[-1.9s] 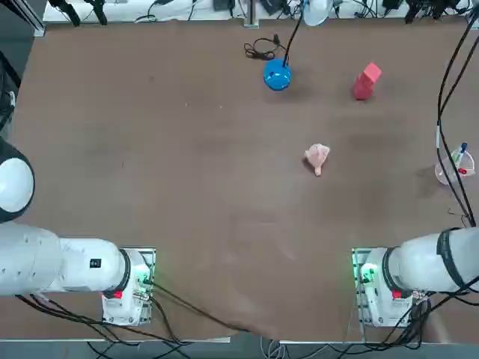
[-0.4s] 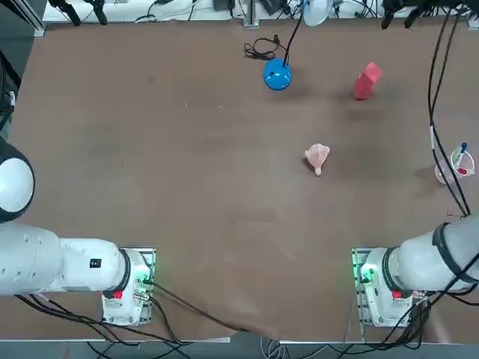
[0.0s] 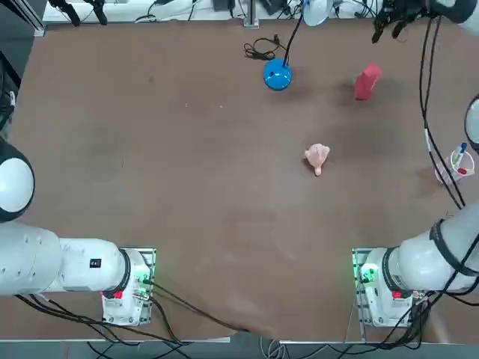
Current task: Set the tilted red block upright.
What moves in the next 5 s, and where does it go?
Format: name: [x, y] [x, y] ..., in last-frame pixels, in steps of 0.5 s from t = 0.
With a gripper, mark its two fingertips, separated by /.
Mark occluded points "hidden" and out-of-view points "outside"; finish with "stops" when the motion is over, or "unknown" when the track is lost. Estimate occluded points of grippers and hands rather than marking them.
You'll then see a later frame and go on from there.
right gripper: [374, 43]/[394, 38] [367, 55]/[384, 46] [364, 61]/[379, 49] [364, 67]/[376, 54] [365, 70]/[377, 56] [365, 72]/[377, 58] [364, 74]/[376, 60] [364, 76]/[376, 62] [364, 78]/[376, 64] [364, 80]/[376, 66] [363, 83]/[375, 68]

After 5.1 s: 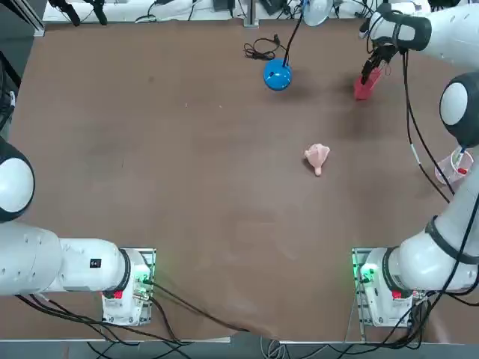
right gripper: [363, 84]/[375, 69] [363, 82]/[374, 70] [364, 75]/[378, 64] [363, 72]/[380, 64] [362, 70]/[380, 65] [365, 71]/[383, 66] [364, 72]/[382, 68] stops

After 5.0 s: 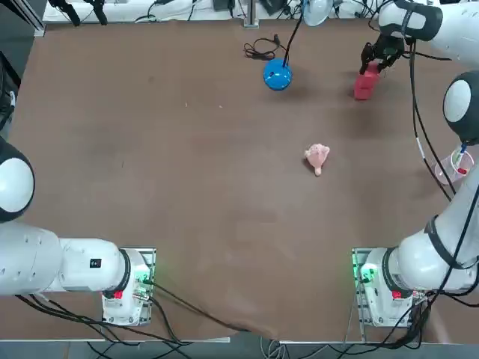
right gripper: [362, 74]/[379, 70] [362, 74]/[379, 70] [362, 74]/[379, 70] [362, 74]/[379, 70] [362, 75]/[379, 70] [362, 75]/[379, 71] [361, 74]/[380, 71] [361, 72]/[381, 71] [362, 68]/[382, 68] [367, 56]/[386, 57] [376, 36]/[397, 38]

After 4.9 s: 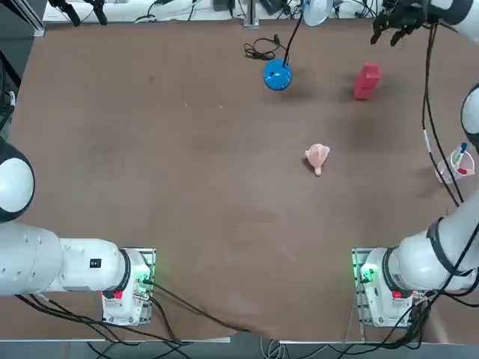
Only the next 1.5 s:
right gripper: [373, 43]/[392, 46] [386, 15]/[412, 16] [400, 10]/[427, 13] [402, 19]/[432, 16]

